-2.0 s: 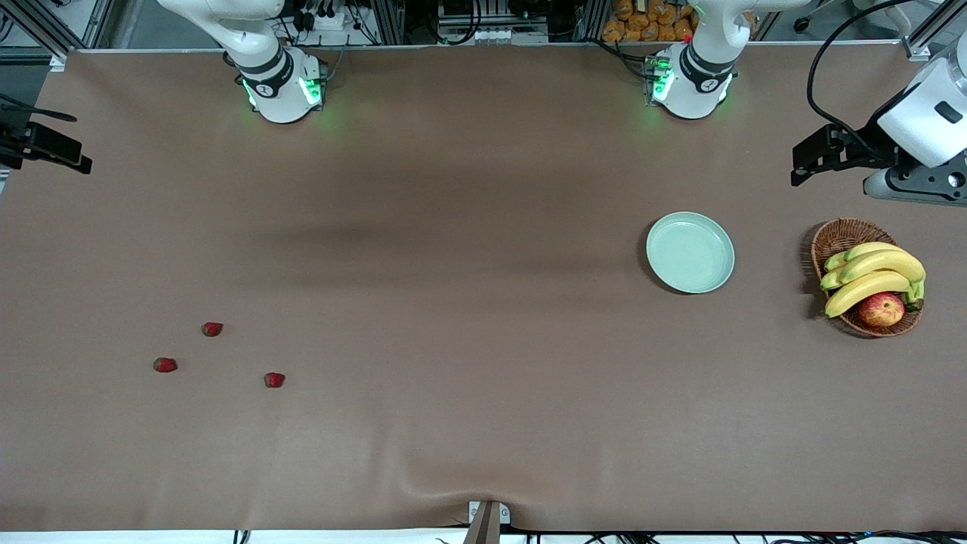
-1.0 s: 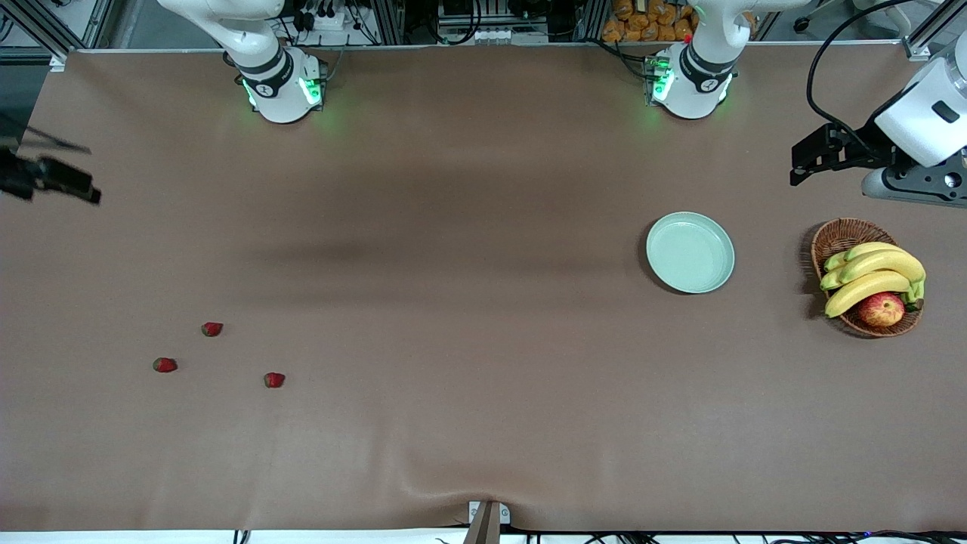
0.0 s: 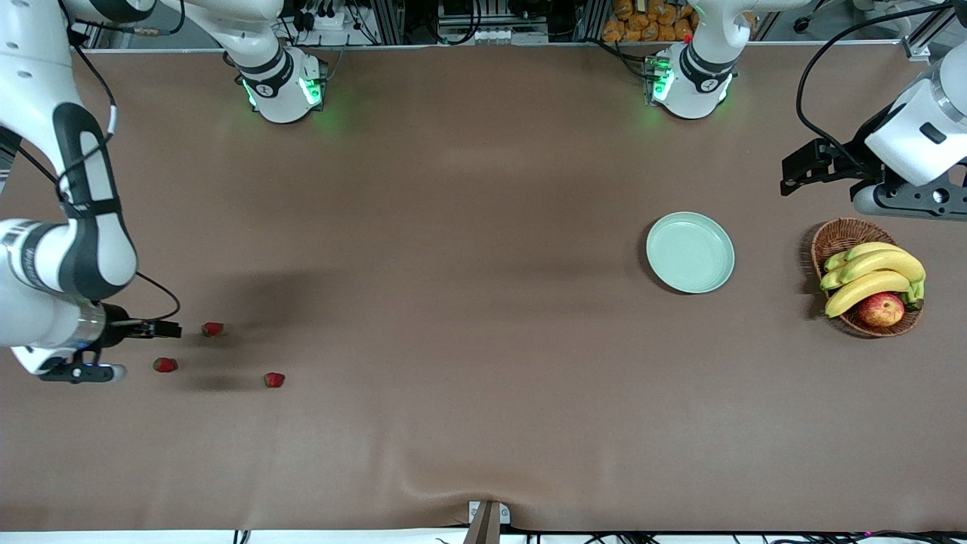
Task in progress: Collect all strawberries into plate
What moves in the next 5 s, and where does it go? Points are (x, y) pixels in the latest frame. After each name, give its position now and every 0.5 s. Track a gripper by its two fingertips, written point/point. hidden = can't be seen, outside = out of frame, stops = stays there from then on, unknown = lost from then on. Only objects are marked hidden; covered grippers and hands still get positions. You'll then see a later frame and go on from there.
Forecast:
red strawberry: (213, 328) (213, 328) hidden hidden hidden hidden hidden hidden hidden (441, 302) (441, 302)
robot's left gripper: (785, 191)/(849, 196) (777, 200)/(840, 205) (769, 210)/(831, 216) (742, 234)/(802, 238) (705, 260)/(761, 260) (666, 282)/(719, 277) (613, 296)/(663, 288) (576, 309)/(622, 296) (534, 325)/(576, 309) (489, 345)/(529, 333) (445, 333)/(485, 327)
robot's right gripper: (134, 332)/(177, 332) (173, 329)/(211, 329) (193, 328)/(229, 329) (206, 328)/(231, 328) (212, 329)/(224, 328) (230, 357)/(244, 356) (360, 322)/(375, 321) (426, 304)/(439, 302) (424, 307)/(449, 303) (373, 339)/(412, 338) (272, 365)/(311, 365)

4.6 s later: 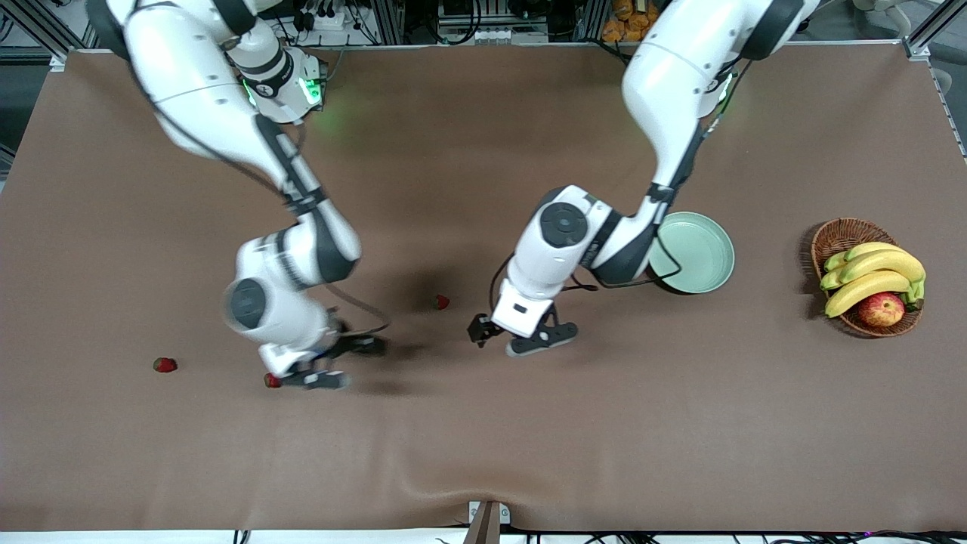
red strawberry: (273, 379) (273, 379) (273, 379) hidden hidden hidden hidden hidden hidden hidden (464, 296)
robot's left gripper: (479, 344)/(519, 333) (437, 329)/(477, 324) (418, 308)/(458, 312) (419, 303)/(457, 310) (426, 305)/(444, 308) (436, 321)/(451, 322) (601, 395)/(615, 386) (655, 341)/(668, 331) (669, 292)/(681, 283) (674, 274)/(690, 264) (650, 290)/(688, 268)
robot's right gripper: (341, 350)/(380, 352) (264, 369)/(303, 366) (248, 386)/(287, 380) (251, 386)/(287, 381) (264, 386)/(279, 384) (268, 394)/(283, 390) (336, 375)/(349, 372) (419, 330)/(432, 327) (442, 312)/(454, 309) (435, 318)/(462, 313) (358, 358)/(392, 358)

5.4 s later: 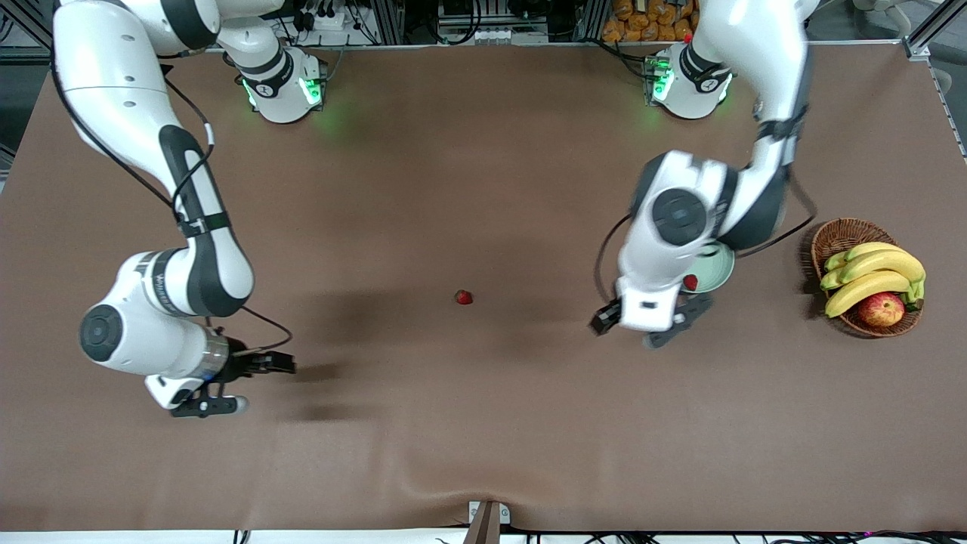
robot's left gripper: (604, 329)/(638, 302) (508, 348)/(539, 321) (456, 336)/(475, 304) (449, 320)/(463, 289) (451, 317)/(463, 288) (463, 306)/(468, 295) (574, 335)/(576, 321) (676, 316)/(679, 301) (696, 256)/(702, 244) (667, 267)/(686, 234) (597, 298)/(617, 260)
robot's right gripper: (252, 373)/(292, 369) (157, 371)/(197, 359) (148, 383)/(187, 363) (142, 388)/(181, 366) (154, 377)/(181, 361) (161, 375)/(174, 367) (187, 395)/(201, 386) (327, 352)/(340, 350) (419, 308)/(432, 306) (456, 302)/(469, 299) (451, 309)/(477, 305)

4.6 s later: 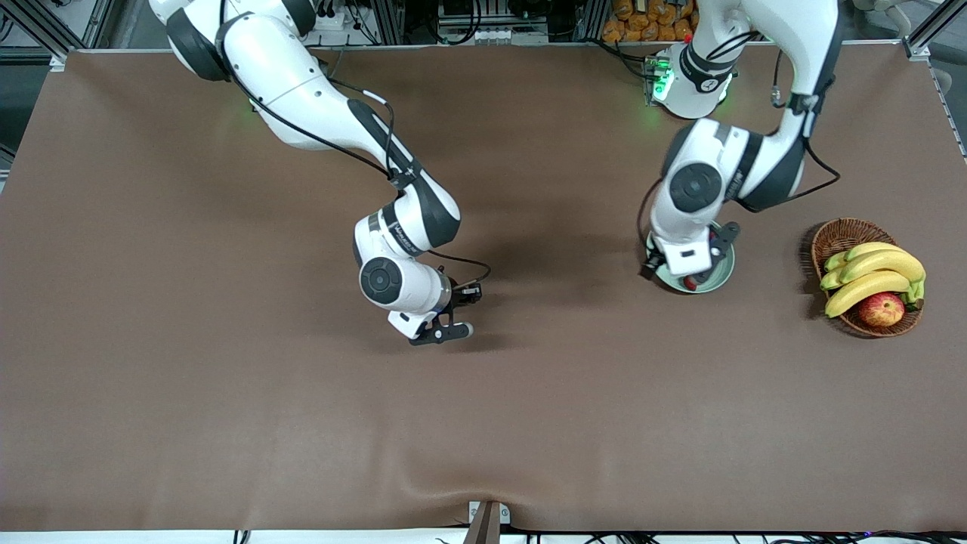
red strawberry: hidden hidden (476, 293) hidden hidden hidden hidden hidden hidden (673, 245) (679, 250)
robot's left gripper: (650, 271)/(672, 236) (582, 311)/(600, 273) (512, 324)/(529, 288) (459, 298)/(490, 277) (466, 303)/(492, 293) (473, 302)/(483, 298) (564, 316)/(572, 308) (677, 270)/(684, 262) (684, 253)/(696, 242) (713, 284)/(749, 261) (764, 257)/(813, 240)
robot's right gripper: (460, 301)/(473, 298) (443, 315)/(475, 310) (362, 330)/(404, 329) (215, 284)/(268, 286) (79, 211)/(135, 213) (7, 186)/(76, 183) (7, 180)/(76, 175) (26, 170)/(88, 163) (27, 170)/(88, 163) (11, 175)/(76, 170) (9, 175)/(75, 173)

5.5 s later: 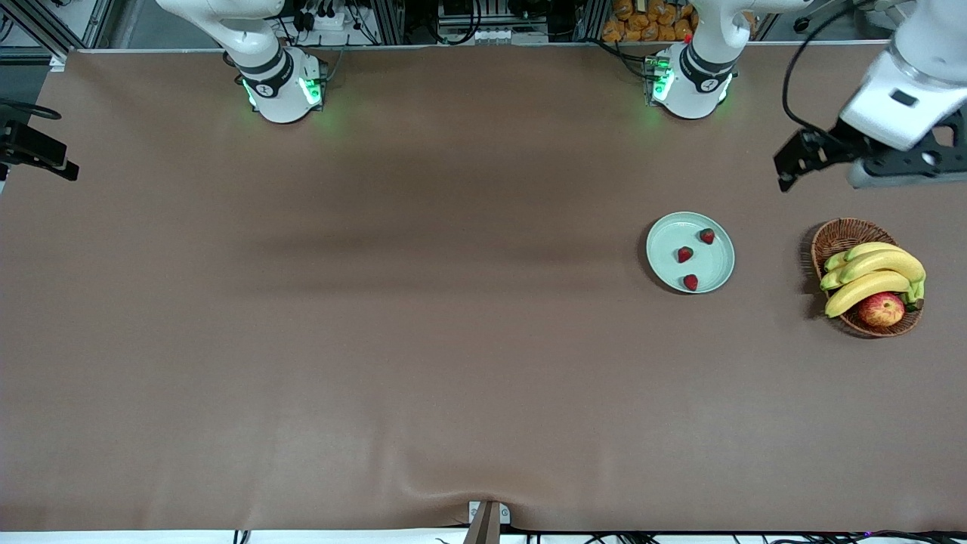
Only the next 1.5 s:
robot's left gripper: (782, 186)/(849, 182) (764, 170)/(830, 177) stops

